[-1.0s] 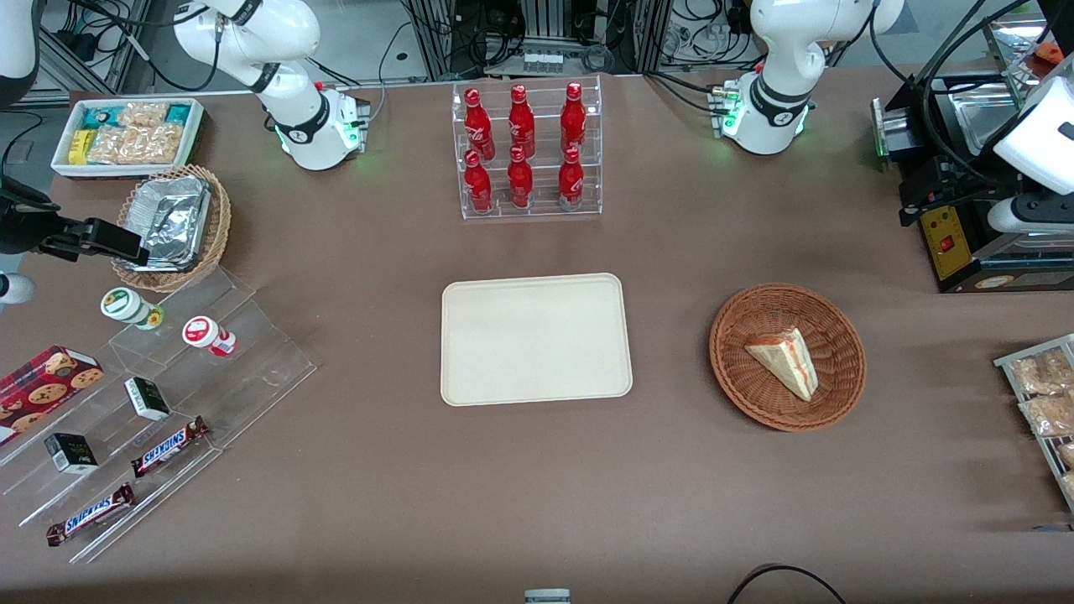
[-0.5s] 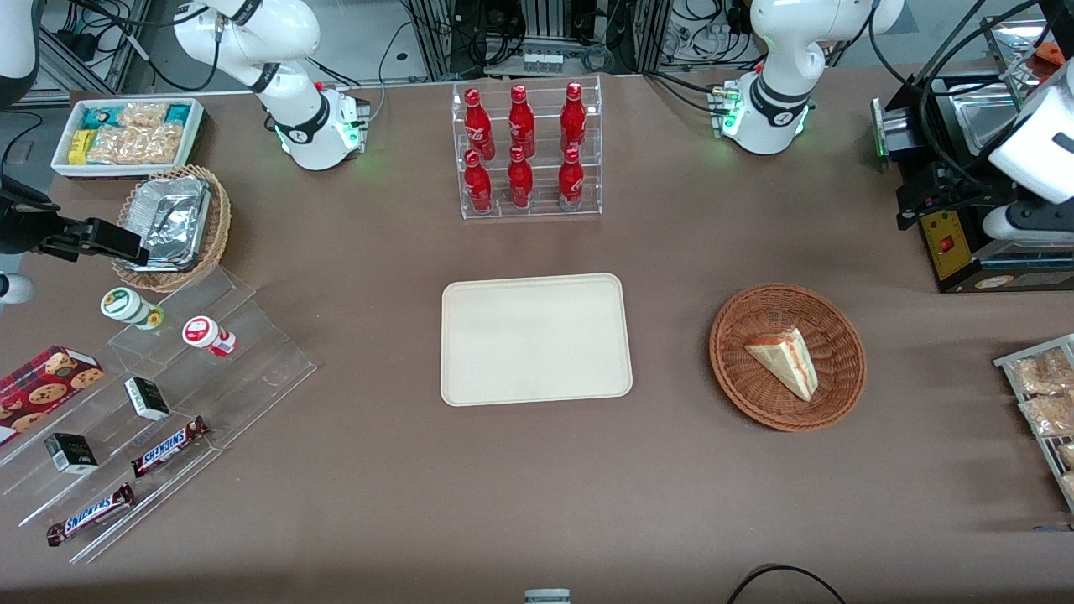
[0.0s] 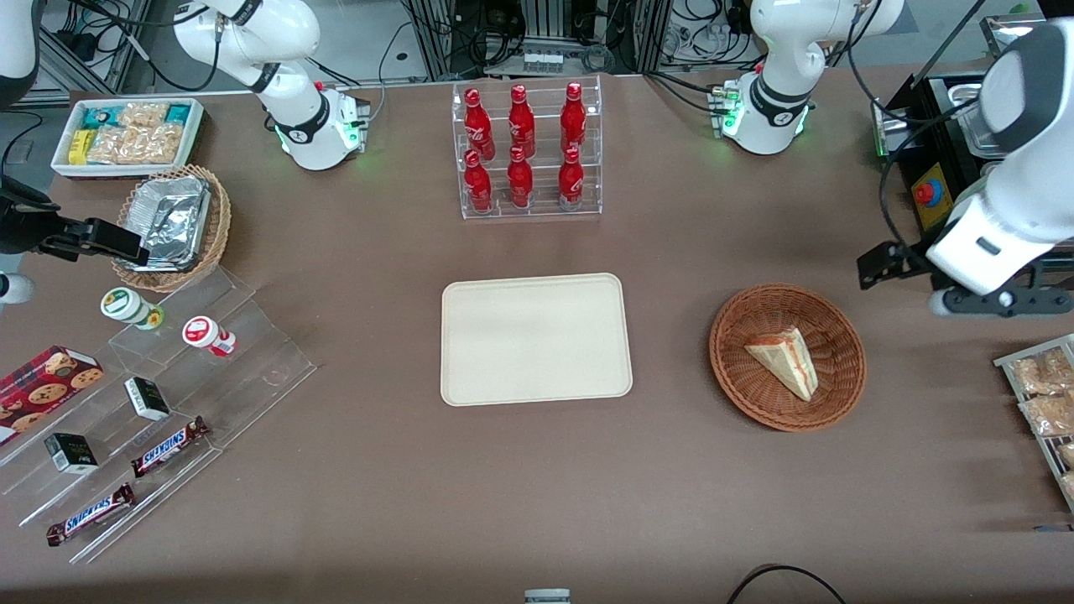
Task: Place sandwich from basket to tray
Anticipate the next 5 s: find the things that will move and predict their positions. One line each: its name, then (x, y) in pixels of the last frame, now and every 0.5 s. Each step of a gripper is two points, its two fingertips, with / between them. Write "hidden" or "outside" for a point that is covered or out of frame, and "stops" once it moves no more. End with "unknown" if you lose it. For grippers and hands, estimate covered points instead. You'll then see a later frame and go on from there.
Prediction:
triangular sandwich: (785, 361) (785, 361) (785, 361) (785, 361) (785, 362) (785, 365) (769, 354) (703, 338) (604, 329) (549, 332) (536, 332)
gripper: (864, 285)/(929, 284) (822, 329)/(874, 318) (790, 347)/(831, 327) (776, 350)/(814, 330) (774, 354)/(806, 336) (782, 357)/(793, 351) (794, 339)/(801, 336) (701, 312)/(710, 310) (597, 297)/(605, 297) (545, 307)/(552, 307) (531, 313)/(538, 314)

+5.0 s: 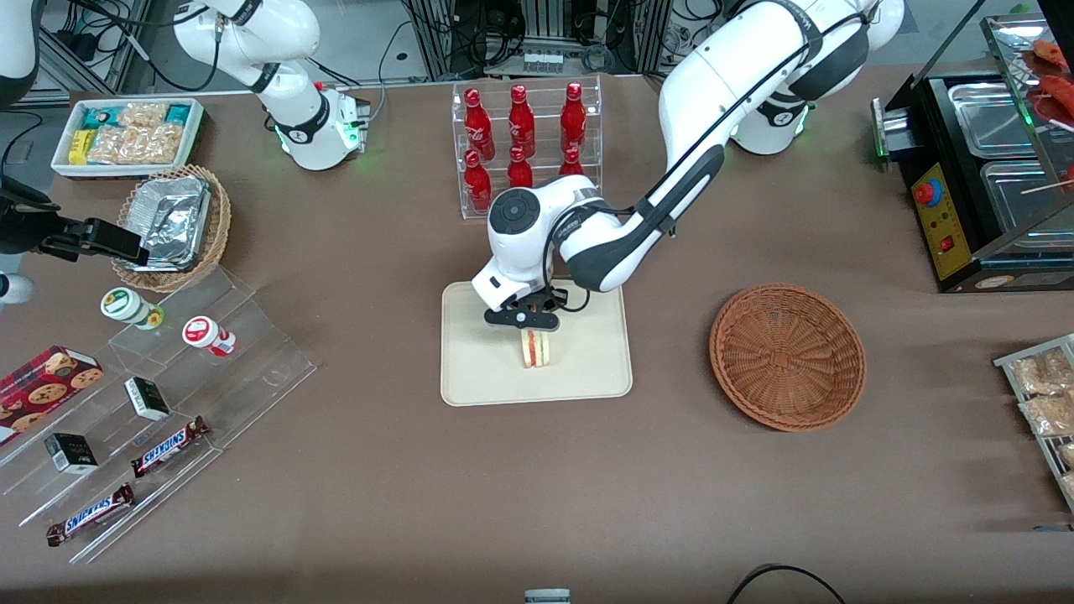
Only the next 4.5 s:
gripper: (531, 314)/(538, 314) (523, 315)/(545, 317) (512, 324)/(562, 320) (594, 313)/(649, 296) (708, 281)/(771, 264) (778, 273)/(846, 265) (880, 251)/(951, 250) (913, 237)/(986, 239) (935, 226)/(1012, 231) unknown

